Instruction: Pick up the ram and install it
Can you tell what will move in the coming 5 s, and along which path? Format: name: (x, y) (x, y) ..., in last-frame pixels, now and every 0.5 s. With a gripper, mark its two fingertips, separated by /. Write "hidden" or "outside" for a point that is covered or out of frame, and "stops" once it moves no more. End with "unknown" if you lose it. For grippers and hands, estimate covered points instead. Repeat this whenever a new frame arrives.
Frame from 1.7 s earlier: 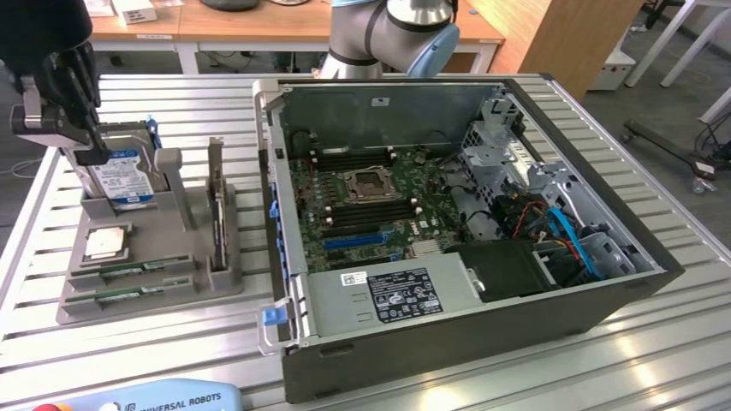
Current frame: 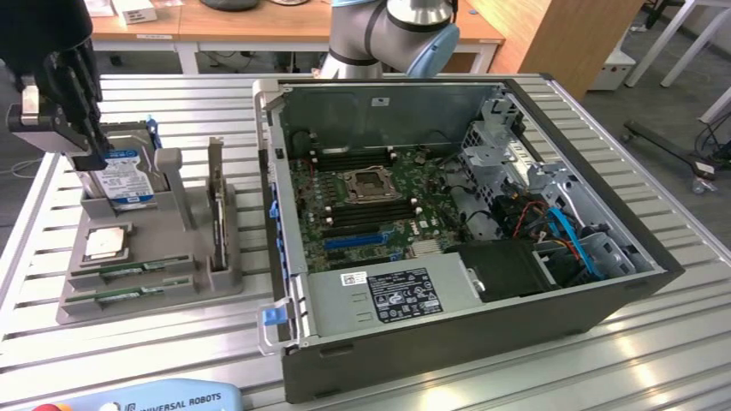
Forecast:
gripper: (97, 154)/(94, 166) (101, 160)/(97, 174) (104, 166)/(100, 180) (107, 172)/(104, 186) (110, 177)/(106, 191) (112, 182)/(109, 196) (115, 187)/(112, 201) (117, 192)/(114, 206) (119, 197)/(117, 211) (121, 200)/(118, 214) (123, 203)/(120, 217)

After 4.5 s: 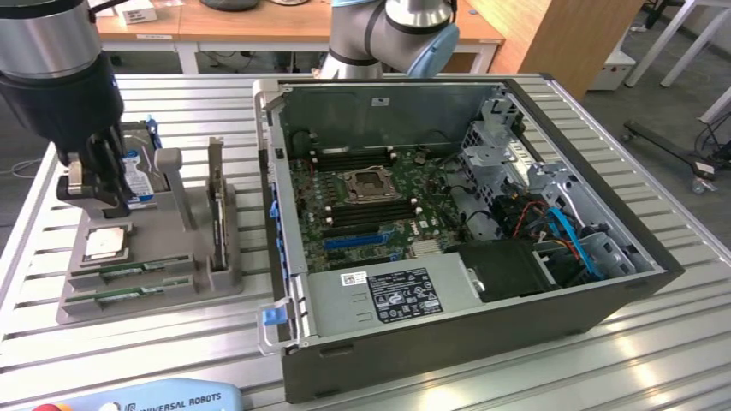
gripper: (121, 200)/(118, 214) (123, 203)/(120, 217) (124, 206)/(121, 220) (124, 206)/(122, 220) (124, 209)/(121, 223) (122, 216)/(120, 230) (121, 222)/(118, 237) (121, 225)/(118, 239) (121, 225)/(118, 240) (123, 229)/(120, 244) (125, 232)/(122, 247)

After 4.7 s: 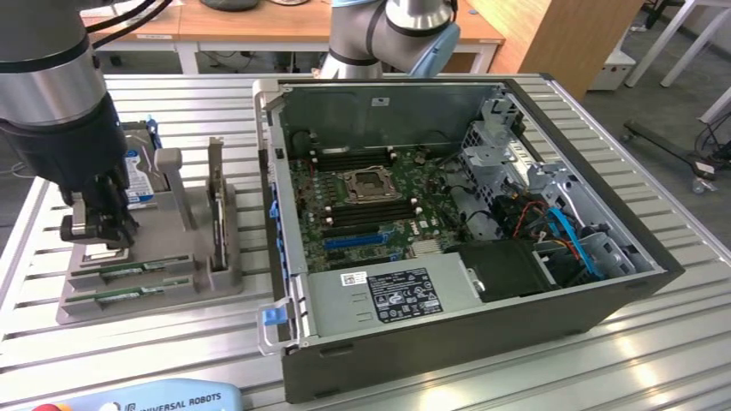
gripper: (124, 230)/(121, 245) (125, 233)/(123, 248) (126, 234)/(123, 248) (125, 238)/(122, 253) (124, 242)/(121, 257) (124, 242)/(121, 258) (126, 246)/(123, 261) (127, 248)/(125, 263) stops

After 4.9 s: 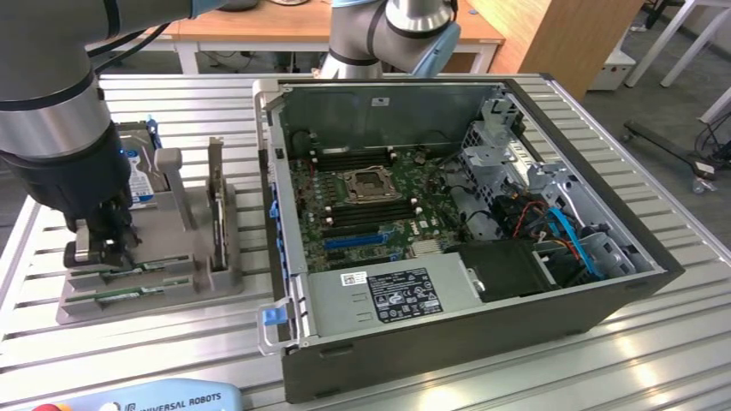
gripper: (127, 250)/(124, 266) (128, 249)/(124, 270) (130, 252)/(126, 273) (132, 256)/(129, 277) (134, 259)/(131, 280) (136, 263)/(132, 283) (137, 265)/(134, 286) (139, 268)/(136, 289) (140, 270)/(137, 291) stops

